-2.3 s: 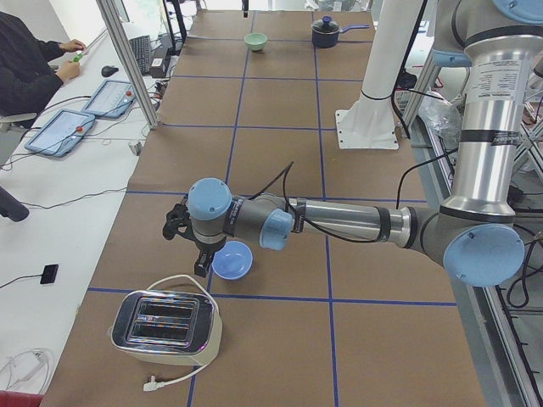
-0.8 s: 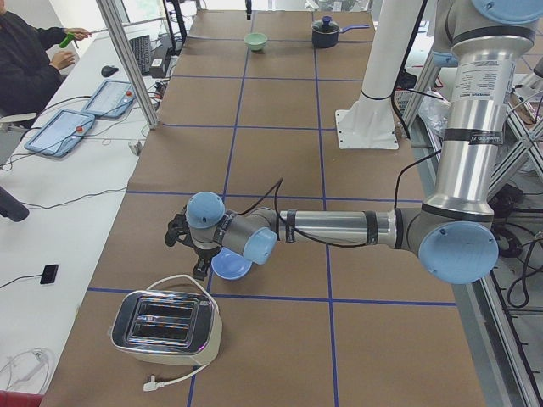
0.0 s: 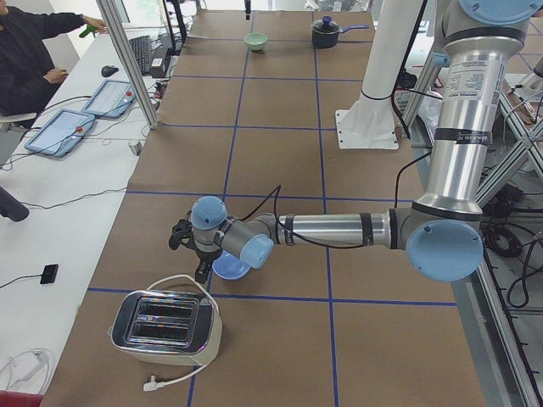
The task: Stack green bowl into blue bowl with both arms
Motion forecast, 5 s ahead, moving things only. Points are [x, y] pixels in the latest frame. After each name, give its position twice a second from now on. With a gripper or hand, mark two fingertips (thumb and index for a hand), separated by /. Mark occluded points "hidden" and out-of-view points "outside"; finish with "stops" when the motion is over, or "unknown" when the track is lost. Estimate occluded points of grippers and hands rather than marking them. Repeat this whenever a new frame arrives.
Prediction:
blue bowl: [232, 260] [232, 260] [232, 260] [232, 260] [232, 260] [231, 253] [230, 243] [232, 219] [238, 182] [243, 145] [251, 132]
hand on the left: [62, 70]/[68, 73] [77, 63]/[84, 66] [92, 57]/[100, 61] [99, 60]/[107, 64] [105, 63]/[115, 68] [104, 61]/[113, 65] [99, 57]/[106, 60] [96, 55]/[103, 58] [95, 55]/[103, 60] stops
hand on the right: [97, 28]/[106, 31] [91, 40]/[100, 42] [87, 51]/[95, 53] [94, 54]/[102, 56] [101, 57]/[110, 59] [102, 58]/[110, 60] [101, 57]/[108, 60] stops
robot's left gripper: [204, 278]/[215, 253] [204, 279]/[216, 255] [210, 282]/[221, 259] [216, 288]/[227, 264] [220, 290]/[230, 270] [224, 282]/[226, 277] [223, 271]/[224, 270] [221, 229]/[221, 228] [229, 185]/[229, 184] [241, 159]/[241, 158] [258, 139]/[258, 138]
robot's right gripper: [247, 17]/[245, 10] [247, 17]/[245, 10] [247, 17]/[245, 10] [246, 17]/[244, 10] [245, 17]/[244, 9] [245, 17]/[243, 10] [245, 17]/[243, 10] [247, 18]/[246, 11] [250, 24]/[249, 16] stops

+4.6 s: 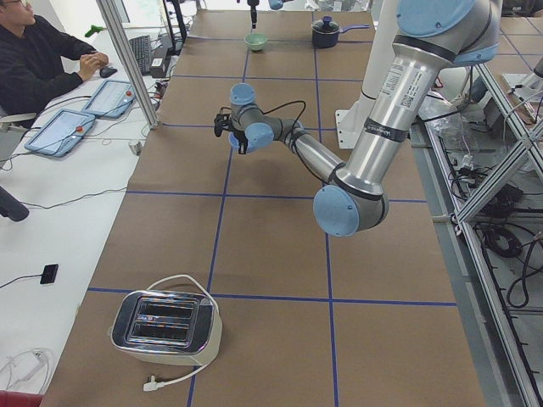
blue bowl: [243, 138] [252, 130] [261, 122] [270, 114] [275, 118] [276, 119] stops
green bowl: [255, 42] [255, 42] [255, 42] [255, 42] [255, 42] [256, 42] [257, 42] [256, 43] [251, 43] [245, 43] [238, 44]
hand on the left: [94, 55]/[103, 62] [90, 55]/[103, 60] [87, 55]/[102, 59] stops
robot's left gripper: [243, 155]/[243, 154] [260, 136]/[260, 135] [267, 130]/[267, 129] [271, 128]/[271, 127] [275, 132]/[275, 131] [278, 133]/[278, 132] [279, 132]/[279, 131] [279, 132]/[279, 131] [279, 133]/[279, 130] [276, 133]/[277, 118] [260, 144]/[264, 126]
robot's right gripper: [253, 26]/[252, 19] [253, 27]/[252, 20] [255, 30]/[254, 23] [256, 33]/[255, 26] [257, 35]/[255, 28] [256, 36]/[255, 30] [256, 35]/[255, 34] [253, 34]/[253, 34] [250, 35]/[250, 34] [245, 35]/[245, 34] [237, 37]/[237, 37]

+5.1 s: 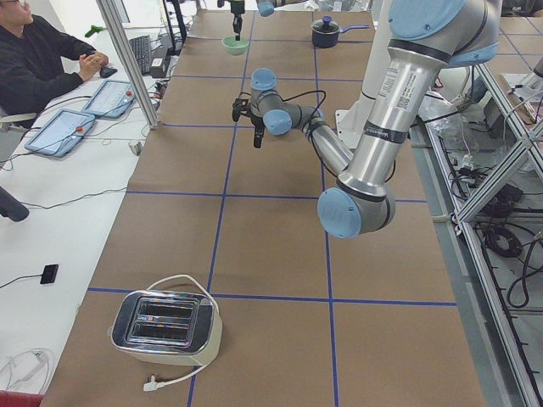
green bowl: [236, 45] [244, 61] [253, 74] [265, 83] [277, 93] [281, 100] [284, 107] [284, 109] [283, 111] [281, 113] [280, 115]
robot's left gripper: [255, 151]/[259, 133] [238, 180]/[246, 160] [228, 203]/[237, 180] [229, 220]/[240, 195] [231, 224]/[242, 200] [232, 231]/[243, 206] [232, 233]/[244, 209] [233, 234]/[244, 209] [233, 235]/[244, 210] stops
robot's right gripper: [237, 40]/[237, 40] [244, 55]/[244, 55] [254, 68]/[254, 68] [266, 79]/[266, 79] [279, 85]/[280, 85] [284, 92]/[284, 92] [286, 99]/[286, 98] [286, 101]/[286, 101] [285, 102]/[285, 102] stops

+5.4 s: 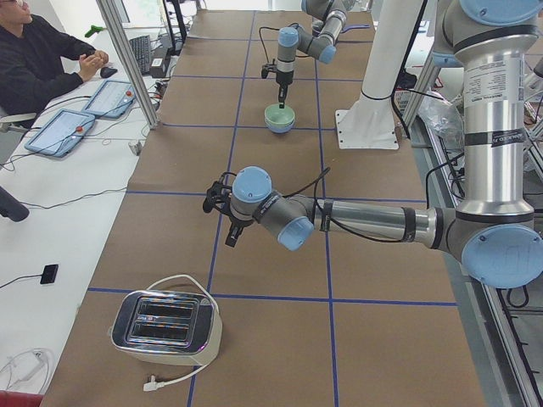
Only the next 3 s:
robot's left gripper: [232, 239]/[243, 215] [232, 240]/[243, 215] [232, 240]/[243, 215] [232, 239]/[243, 215] [231, 240]/[243, 215] [229, 243]/[241, 217] [231, 251]/[244, 224]
robot's right gripper: [281, 108]/[281, 107] [280, 107]/[280, 106] [271, 104]/[274, 96] [249, 75]/[251, 68] [236, 44]/[236, 37] [239, 20]/[240, 14] [247, 13]/[247, 6]

